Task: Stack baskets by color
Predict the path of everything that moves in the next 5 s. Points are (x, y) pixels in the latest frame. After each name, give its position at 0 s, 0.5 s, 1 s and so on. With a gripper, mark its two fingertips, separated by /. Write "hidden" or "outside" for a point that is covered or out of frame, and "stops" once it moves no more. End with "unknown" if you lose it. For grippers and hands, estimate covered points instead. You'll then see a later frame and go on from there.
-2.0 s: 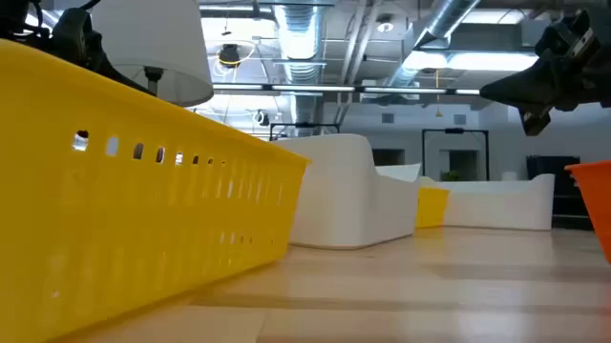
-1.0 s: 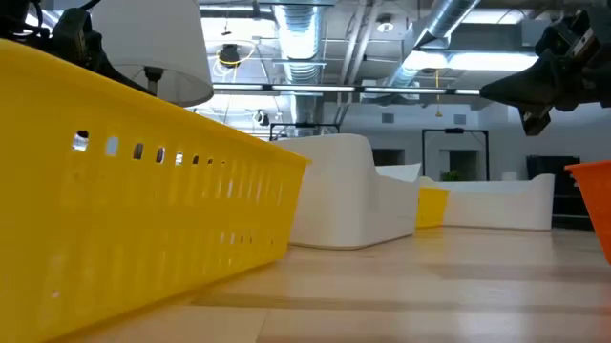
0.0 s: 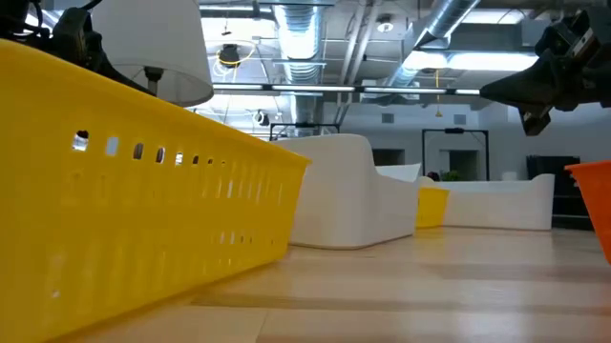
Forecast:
white plastic bin: (485, 203) (485, 203) (485, 203) (485, 203) (485, 203) (485, 203) (485, 203) (485, 203) (485, 203) (486, 196) (462, 157)
robot's left gripper: (153, 100)/(153, 99) (154, 97)/(154, 97) (154, 96)/(154, 95) (156, 82)/(156, 81) (145, 23)/outside (151, 0)/outside outside outside outside outside (173, 1)/outside
robot's right gripper: (482, 94)/(481, 95) (481, 89)/(480, 90) (480, 84)/(479, 85) (484, 30)/(483, 34) outside/(483, 6) (428, 16)/(436, 26) (433, 79)/(443, 82) (485, 157)/(490, 155) (484, 198)/(489, 195) (498, 209)/(498, 209) (461, 155)/(461, 155)

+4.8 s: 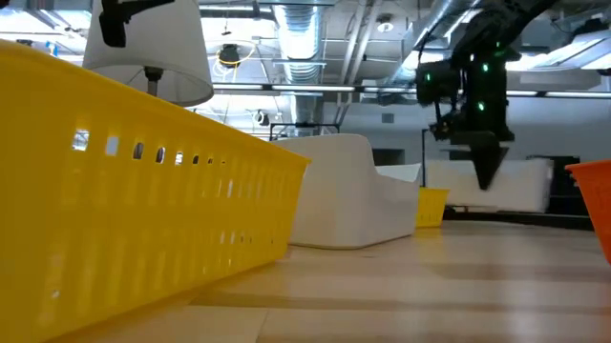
white plastic bin: (487, 186) (426, 114) (365, 42) (332, 86) (339, 136) (343, 154) (346, 165) stops
robot's left gripper: outside (173, 3)/outside (171, 13)/outside (171, 13)/outside (171, 12)/outside (171, 13)/outside (171, 13)/outside (171, 12)/outside stops
robot's right gripper: (483, 186)/(484, 186) (425, 99)/(425, 99) (412, 77)/(412, 77) (400, 125)/(400, 125) (415, 157)/(415, 157) (428, 167)/(420, 166) (418, 134)/(385, 131) (310, 6)/(305, 9) (251, 72)/(253, 69) (222, 153)/(224, 146) (234, 207)/(234, 198)

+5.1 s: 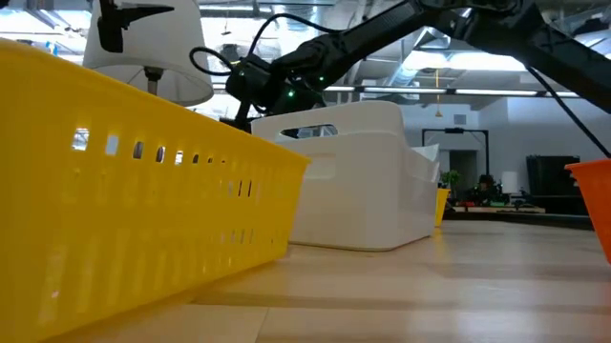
white plastic bin: (348, 192) (348, 192) (348, 192) (348, 192) (348, 192) (348, 192) (348, 192) (348, 192) (349, 192) (342, 192) (332, 192)
white plastic bin: (346, 166) (346, 166) (346, 166) (346, 166) (346, 166) (346, 166) (346, 166) (346, 166) (347, 164) (340, 164) (330, 164)
white plastic bin: hidden hidden (254, 84) (330, 17) (382, 2) (367, 15) (355, 50) (351, 84) (346, 121) (339, 131) (329, 134)
robot's left gripper: (173, 7)/outside (173, 7)/outside outside outside (174, 11)/outside (173, 17)/outside (172, 23)/outside (171, 25)/outside (170, 28)/outside stops
robot's right gripper: (236, 208)/(235, 199) (243, 205)/(243, 205) (260, 94)/(260, 94) outside outside (439, 21)/(439, 21) (425, 82)/(425, 82) (425, 116)/(424, 116) (430, 150)/(426, 150) (419, 146)/(400, 147) (356, 71)/(339, 86)

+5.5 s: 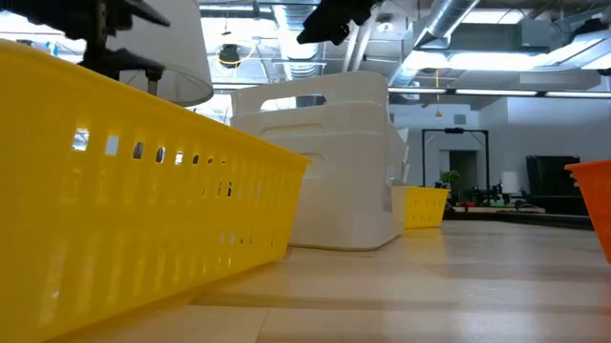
yellow slotted basket: hidden hidden hidden hidden hidden hidden hidden (369, 85) (395, 109) (391, 147) (391, 170)
robot's left gripper: (163, 69)/(167, 31) (121, 18)/outside outside outside (147, 1)/outside (147, 1)/outside outside (161, 7)/outside (163, 10)/outside stops
robot's right gripper: (304, 26)/(299, 40) (232, 54)/(236, 69) (160, 118)/(173, 129) (158, 173)/(175, 176) (176, 186)/(178, 187) (202, 140)/(202, 141) (316, 75)/(316, 75) (403, 39)/(404, 39) (438, 74)/(438, 74) (406, 132)/(406, 133) (405, 154)/(406, 155)

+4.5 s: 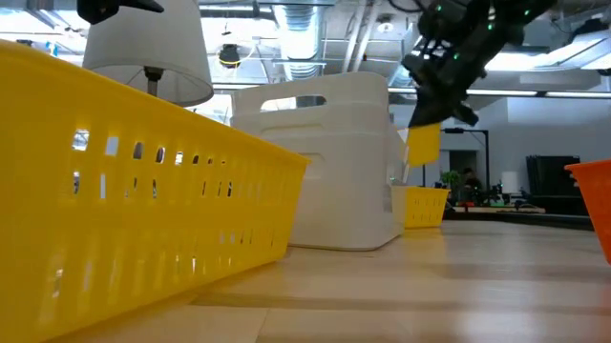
white plastic bin: (322, 191) (322, 191) (322, 191) (322, 191) (322, 191) (322, 191) (321, 191) (298, 191) (264, 191) stops
white plastic bin: (321, 165) (321, 165) (321, 165) (321, 165) (321, 165) (321, 165) (320, 165) (297, 166) (265, 168) stops
white plastic bin: (320, 137) (320, 137) (320, 137) (320, 137) (320, 137) (320, 137) (319, 137) (297, 140) (266, 144) stops
yellow slotted basket: (391, 147) (391, 170) (394, 176) (396, 182) (395, 189) (394, 196) (393, 202) stops
robot's left gripper: (162, 10)/outside (163, 11)/outside (163, 11)/outside (163, 11)/outside (163, 11)/outside (163, 10)/outside (162, 10)/outside (160, 13)/outside (158, 15)/outside (155, 18)/outside (145, 26)/outside
robot's right gripper: (406, 132)/(406, 133) (405, 154)/(406, 155) (407, 158)/(409, 160) (409, 166)/(415, 171) (401, 174)/(411, 181) (394, 91)/(398, 101) (442, 139)/(442, 139) (364, 184)/(364, 184) (317, 121)/(317, 121) (328, 23)/(325, 31) (279, 4)/(243, 46)

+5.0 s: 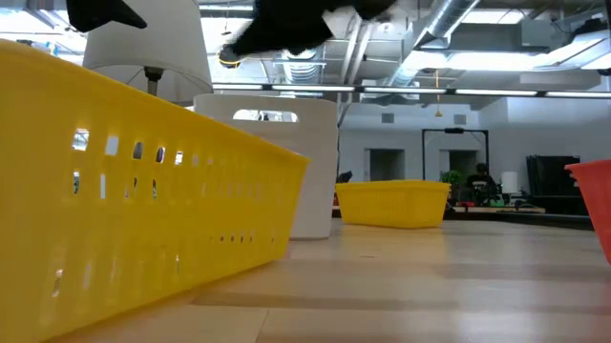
yellow slotted basket: (393, 207) (393, 207) (393, 207) (393, 207) (393, 207) (393, 207) (386, 207) (381, 207) stops
yellow slotted basket: (393, 202) (393, 202) (393, 202) (393, 202) (393, 202) (393, 202) (386, 203) (381, 203) stops
yellow slotted basket: (134, 194) (134, 194) (208, 182) (323, 79) (391, 65) (391, 149) (385, 168) (381, 187) (382, 197) stops
robot's left gripper: (145, 26)/outside (141, 29)/outside (141, 29)/outside (142, 30)/outside (145, 31)/(150, 3) (146, 33)/(152, 5) (144, 34)/(150, 7) (144, 34)/(149, 8) (141, 37)/(146, 11) (138, 39)/(141, 13) (139, 38)/(141, 13)
robot's right gripper: (279, 4)/(243, 46) (301, 137)/(251, 150) (310, 178)/(305, 179) outside (394, 60)/(395, 60) (381, 147)/(382, 147) (375, 167)/(375, 167) (368, 171)/(374, 170) (395, 81)/(416, 94) outside outside

